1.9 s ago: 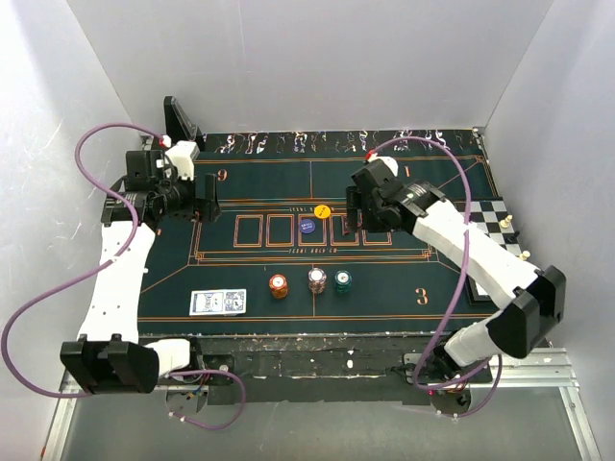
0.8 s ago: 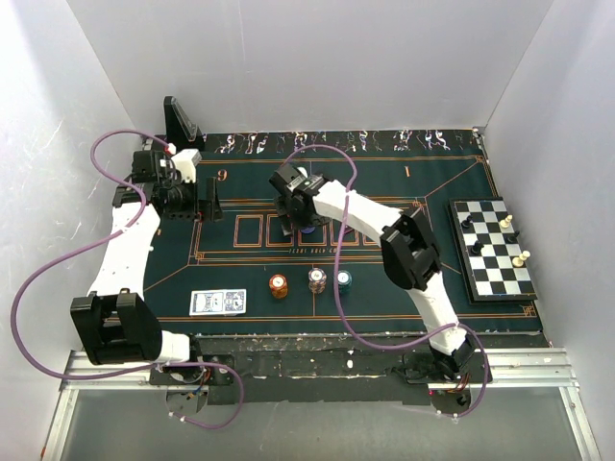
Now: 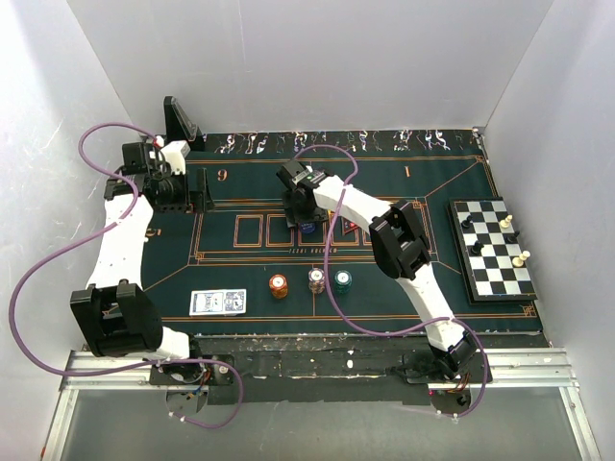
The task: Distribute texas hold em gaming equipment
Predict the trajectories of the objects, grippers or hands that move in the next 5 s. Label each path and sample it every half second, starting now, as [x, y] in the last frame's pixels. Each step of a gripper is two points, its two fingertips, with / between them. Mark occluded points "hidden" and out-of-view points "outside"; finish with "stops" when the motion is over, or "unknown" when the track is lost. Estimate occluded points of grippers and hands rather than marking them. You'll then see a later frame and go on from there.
blue round blind button: [307, 226] [304, 227] [254, 235] [235, 241] [227, 243] stops
yellow round blind button: hidden [322, 211] hidden [322, 211] [322, 211] [322, 211] hidden hidden [320, 200] [319, 199] [309, 191]
robot's right gripper: [297, 228]/[316, 224] [296, 228]/[308, 225] [250, 235]/[262, 234] [220, 239]/[236, 238] [249, 223]/[267, 221] [318, 230]/[325, 229] [320, 232]/[324, 231] [315, 213]/[320, 213] [325, 216]/[342, 214] [326, 205]/[336, 203] [310, 196]/[318, 194]

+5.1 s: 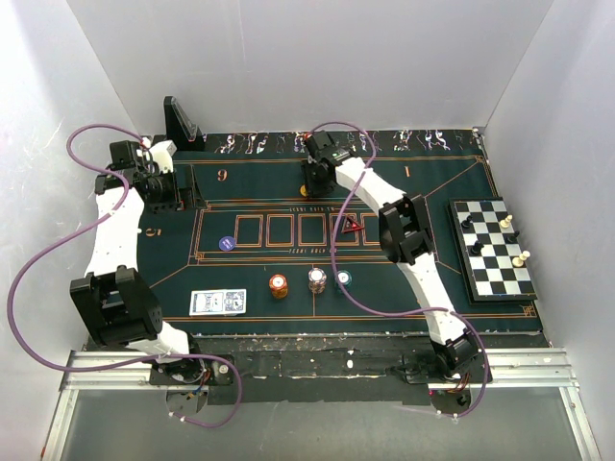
red triangular marker: [351, 226] [351, 226] [363, 242] [375, 260] [377, 263] hidden hidden hidden hidden hidden [377, 263]
robot's left gripper: [175, 209]/[205, 205] [174, 210]/[204, 205] [174, 209]/[204, 205] [175, 211]/[205, 207] [173, 212]/[203, 208] [169, 217]/[200, 212] [165, 217]/[197, 212] [162, 216]/[194, 211] [160, 215]/[193, 210] [149, 208]/[181, 200] [146, 210]/[177, 201]
robot's right gripper: [308, 196]/[316, 195] [333, 219]/[346, 217] [359, 237]/[369, 236] [371, 250]/[385, 249] [278, 253]/[303, 240] [266, 289]/[289, 273] [271, 291]/[287, 280] [274, 289]/[284, 282] [273, 287]/[284, 280] [226, 253]/[236, 246] [227, 265]/[237, 258]

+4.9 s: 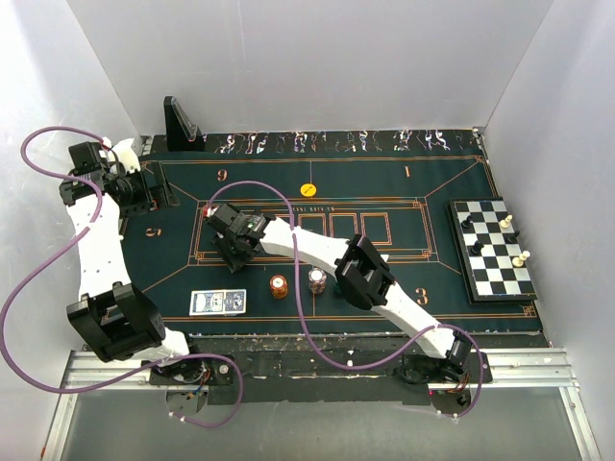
small stack of orange chips: [278, 284] [278, 284] [278, 284] [278, 284] [278, 284] [278, 284] [278, 284] hidden hidden [328, 190] [327, 192]
robot's right gripper: [232, 269]/[241, 262] [224, 265]/[234, 259] [220, 266]/[240, 253] [257, 258]/[280, 242] [263, 289]/[286, 271] [268, 291]/[284, 279] [273, 292]/[284, 283] [277, 278]/[288, 271] [307, 193]/[319, 191] [324, 195]/[335, 194] [320, 195]/[333, 193]

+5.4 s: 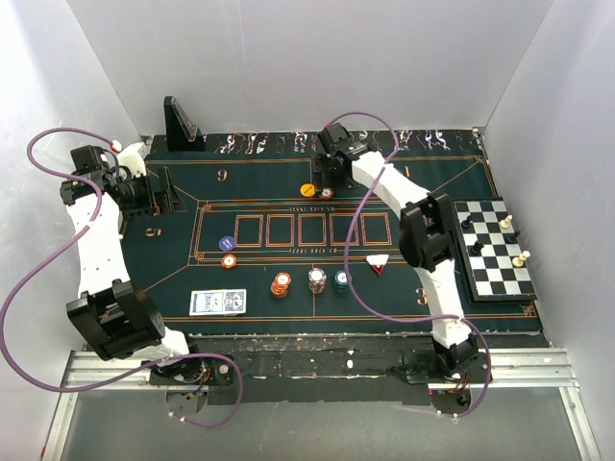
small stack of orange chips: [282, 282] [282, 282] [282, 282] [282, 282] [282, 282] [281, 284] [278, 284] [277, 284] hidden [391, 269] [393, 273]
robot's right gripper: [321, 191]/[344, 189] [264, 273]/[287, 257] [269, 292]/[291, 275] [265, 296]/[287, 280] [268, 300]/[288, 284] [274, 294]/[286, 285] [273, 294]/[283, 286] [272, 291]/[282, 283] [280, 267]/[291, 259] [368, 255]/[381, 254] [386, 271]/[399, 273]

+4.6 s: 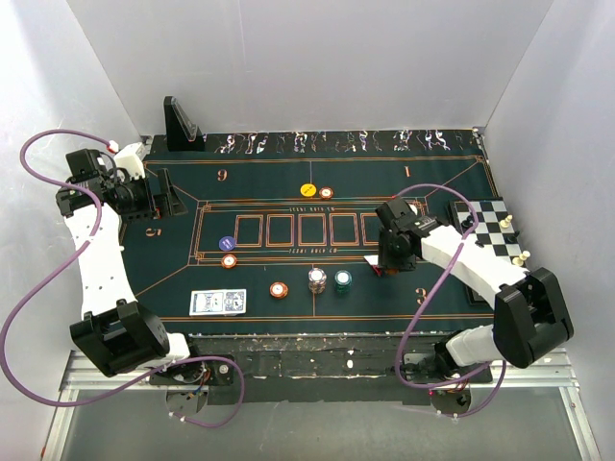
small stack of pink-white chips: [316, 277] [316, 277] [316, 277] [316, 277] [316, 277] [316, 277] [315, 273] [310, 264] [302, 252] [267, 255] [245, 255]
robot's right gripper: [383, 268]/[396, 269] [388, 273]/[401, 276] [383, 273]/[407, 279] [339, 246]/[368, 245] [301, 273]/[327, 263] [300, 281]/[324, 271] [305, 282]/[319, 276] [308, 280]/[320, 275] [295, 255]/[307, 250] [250, 253]/[261, 248] [240, 257]/[250, 253]

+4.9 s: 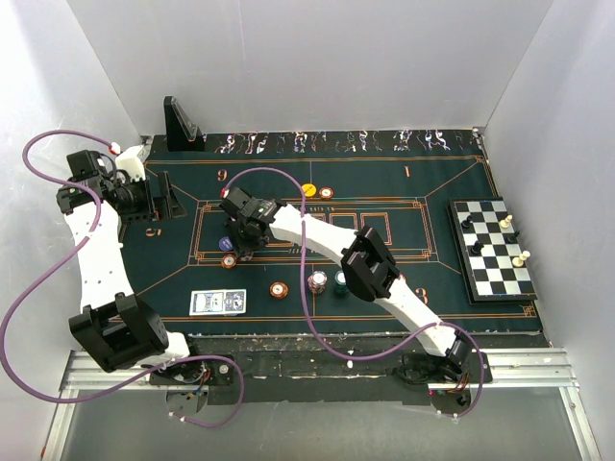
small stack of pink-white chips: [317, 279] [317, 279] [317, 279] [317, 279] [317, 279] [317, 279] [317, 279] hidden hidden hidden [348, 191]
robot's right gripper: [239, 255]/[250, 251] [231, 259]/[251, 251] [244, 243]/[267, 232] [300, 275]/[323, 259] [303, 284]/[326, 270] [306, 285]/[322, 276] [308, 287]/[324, 278] [311, 286]/[322, 280] [310, 273]/[321, 267] [332, 197]/[344, 195] [345, 191]/[356, 191]

